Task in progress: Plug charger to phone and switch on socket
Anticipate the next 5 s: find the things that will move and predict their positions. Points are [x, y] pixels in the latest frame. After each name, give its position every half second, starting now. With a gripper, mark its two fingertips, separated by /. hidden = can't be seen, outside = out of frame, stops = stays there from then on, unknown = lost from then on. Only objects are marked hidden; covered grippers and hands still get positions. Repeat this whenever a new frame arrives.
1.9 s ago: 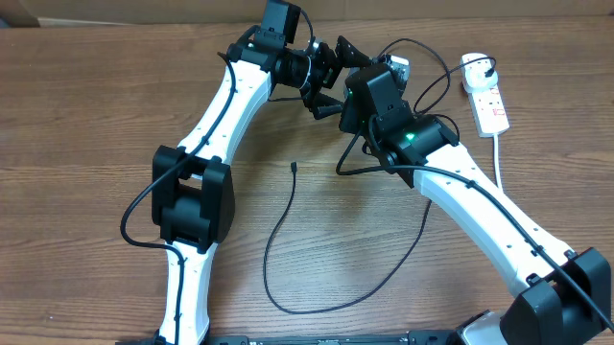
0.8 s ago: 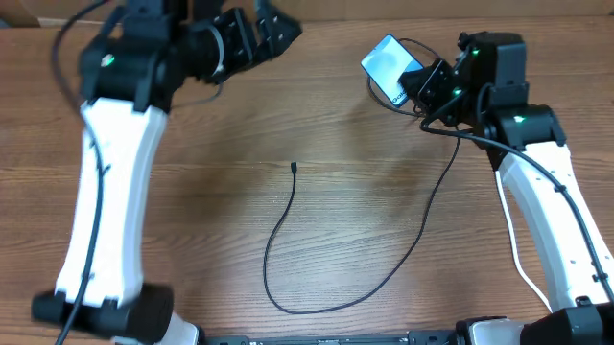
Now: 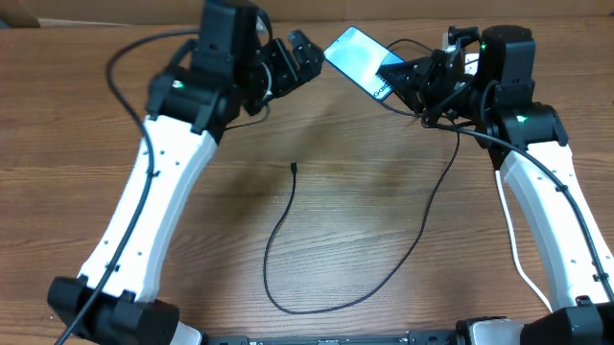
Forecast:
blue-screen smartphone: [365, 63] [365, 55] [356, 53] [343, 54] [334, 56] [331, 56] [329, 56] [328, 58] stops
robot's left gripper: [278, 83]/[319, 54] [309, 80]/[332, 40] [321, 66]/[331, 28] [324, 61]/[329, 30] [325, 56]/[328, 35] [326, 55]/[328, 37] [326, 54]/[328, 37] [321, 55]/[323, 40] [322, 54]/[324, 43] [323, 53]/[324, 47] [323, 51]/[323, 50]
robot's right gripper: [382, 75]/[382, 75] [380, 67]/[380, 67] [371, 66]/[371, 66] [350, 67]/[350, 67] [349, 66]/[349, 66] [342, 66]/[342, 66] [340, 69]/[340, 69] [339, 70]/[339, 70] [340, 70]/[340, 70] [340, 70]/[340, 70] [334, 55]/[340, 92]

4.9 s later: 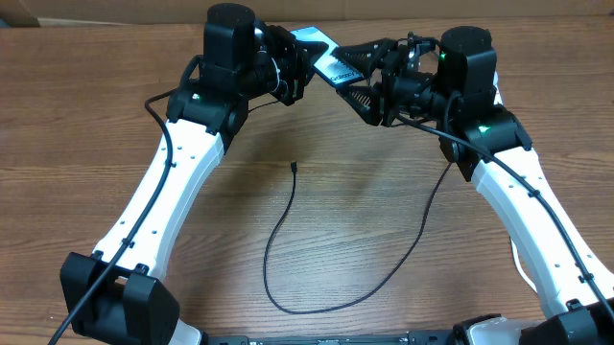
blue-screen smartphone: [325, 58] [317, 61] [271, 98] [259, 115] [236, 128] [231, 135] [226, 141] [220, 146] [210, 144] [206, 143] [205, 143]
robot's left gripper: [323, 51]/[323, 50] [308, 56]/[308, 56] [259, 87]/[259, 87] [250, 98]/[250, 98] [228, 107]/[229, 107] [199, 125]/[199, 125] [222, 127]/[222, 127] [221, 132]/[221, 132] [207, 130]/[208, 129] stops
robot's right gripper: [335, 57]/[339, 89] [335, 64]/[349, 102] [366, 104]/[399, 132] [356, 126]/[395, 147] [342, 141]/[382, 159] [343, 146]/[384, 164] [341, 150]/[382, 164] [315, 171]/[357, 176] [324, 166]/[357, 173] [301, 159]/[324, 164] [298, 170]/[319, 174]

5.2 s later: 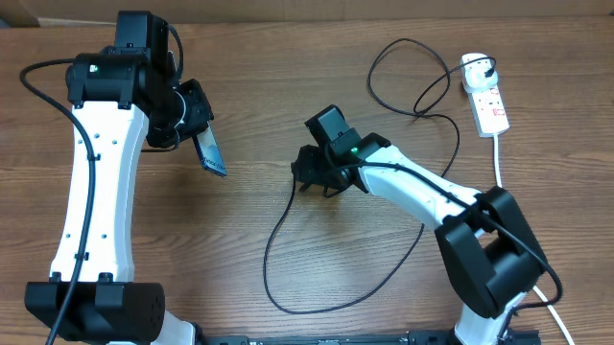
blue-screen smartphone: [204, 142] [205, 140] [207, 137] [210, 134] [211, 131] [212, 131] [212, 131] [212, 131] [212, 131] [233, 109] [254, 86]
black charger cable plug: [294, 168] hidden hidden hidden hidden hidden [295, 168] [301, 163] [293, 160] [292, 157] [291, 154]
robot's left gripper: [203, 127]/[203, 127] [203, 125]/[203, 124] [204, 119]/[204, 118] [207, 118]/[207, 118] [208, 118]/[208, 118] [209, 118]/[209, 118] [209, 118]/[209, 118] [209, 118]/[209, 118] [209, 118]/[209, 117] [227, 88]/[227, 88] [250, 65]/[251, 65]
robot's right gripper: [298, 172]/[319, 175] [293, 173]/[311, 177] [290, 173]/[305, 176] [288, 173]/[302, 176] [291, 174]/[299, 176] [295, 176]/[297, 177] [296, 178]/[296, 178] [301, 169]/[301, 169] [295, 171]/[295, 171] stops

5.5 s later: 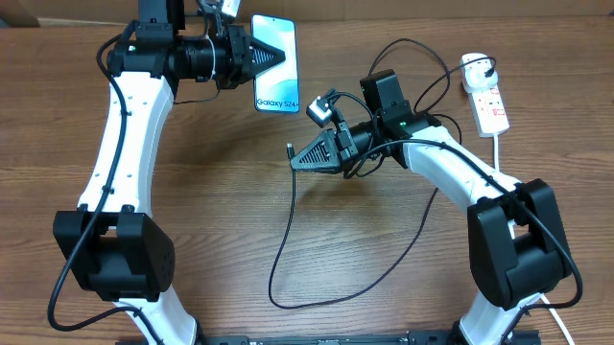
black charger cable plug: [291, 151] [289, 144] [288, 136] [287, 130] [287, 127] [286, 123] stops
robot's right gripper: [294, 167]/[294, 167] [292, 155]/[292, 155] [293, 154]/[293, 154] [291, 146]/[291, 146] [291, 144]/[291, 144] [289, 139]/[289, 139] stops

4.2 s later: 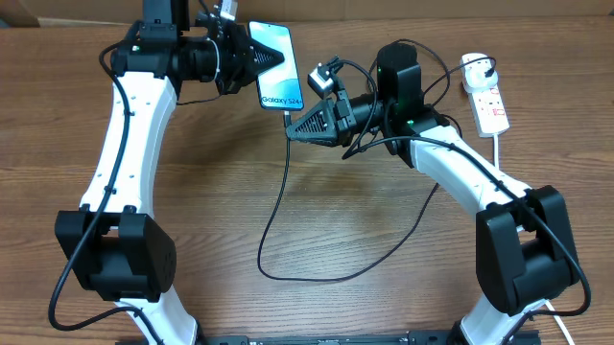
robot's left gripper: [279, 60]/[279, 60] [282, 61]/[282, 60] [283, 63]/[283, 63] [283, 63]/[283, 63] [285, 64]/[285, 64] [285, 68]/[285, 68] stops

